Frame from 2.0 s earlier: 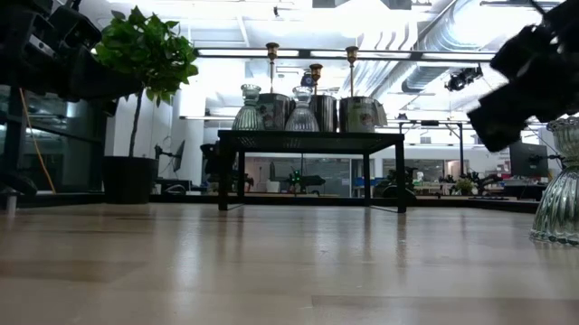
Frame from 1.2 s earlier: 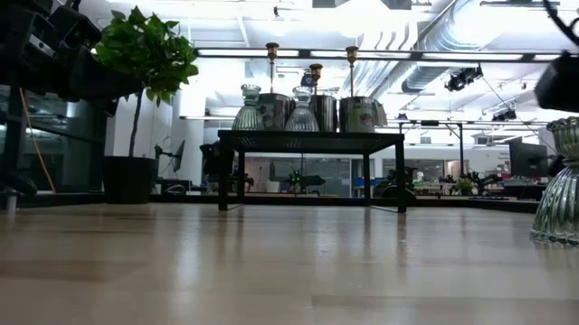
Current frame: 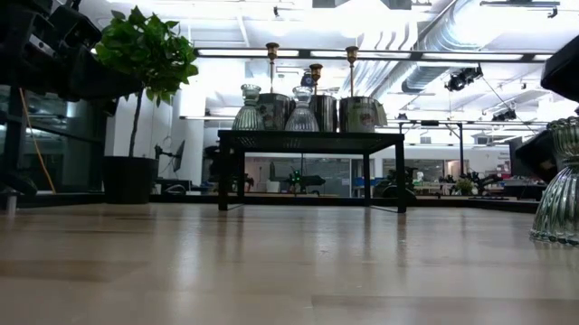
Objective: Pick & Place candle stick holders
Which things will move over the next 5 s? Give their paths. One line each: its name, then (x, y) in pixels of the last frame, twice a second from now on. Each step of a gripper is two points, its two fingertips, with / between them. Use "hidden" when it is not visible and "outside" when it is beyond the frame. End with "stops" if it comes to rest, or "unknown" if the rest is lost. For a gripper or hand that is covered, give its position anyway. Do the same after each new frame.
ribbed glass candlestick holder: (567, 182) (568, 182) (569, 182) (569, 182) (568, 182) (488, 148) (397, 112) (368, 104) (363, 107) (357, 110) (357, 111)
robot's right gripper: outside/(568, 188) outside/(552, 175) outside/(536, 168) outside/(541, 168) outside/(552, 166) (481, 119)/(463, 127) (380, 82)/(380, 91) (350, 75)/(358, 81) (355, 95)/(364, 100) (343, 104)/(353, 108) (346, 107)/(356, 110)

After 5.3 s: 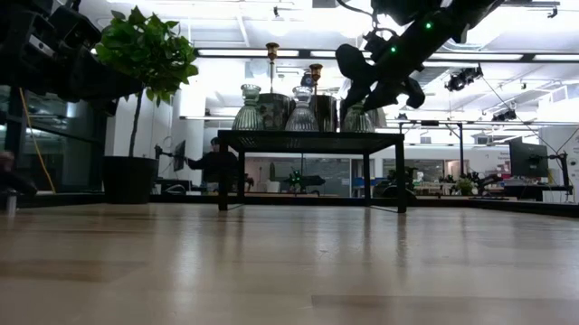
robot's right gripper: (345, 107)/(355, 111) (345, 107)/(355, 111) (344, 106)/(357, 111) (363, 97)/(375, 101) (356, 91)/(368, 96) (350, 90)/(362, 95) (353, 77)/(362, 84) (391, 67)/(381, 74) (416, 88)/(410, 91) (434, 92)/(434, 92) (463, 80)/(463, 80)

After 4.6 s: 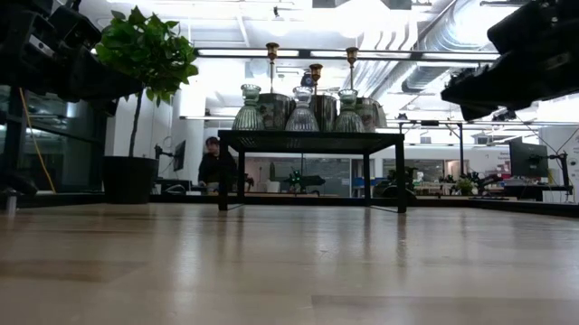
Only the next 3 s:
robot's left gripper: (141, 85)/(141, 85) (141, 85)/(141, 85) (141, 85)/(141, 85) (141, 85)/(141, 85) (141, 85)/(141, 85) (141, 91)/(141, 91) (139, 98)/(139, 98)
robot's right gripper: (439, 93)/(439, 93) (464, 79)/(463, 79) (466, 91)/(466, 91) (474, 121)/(474, 121) (470, 123)/(470, 123) (467, 117)/(467, 117) (467, 116)/(467, 116)

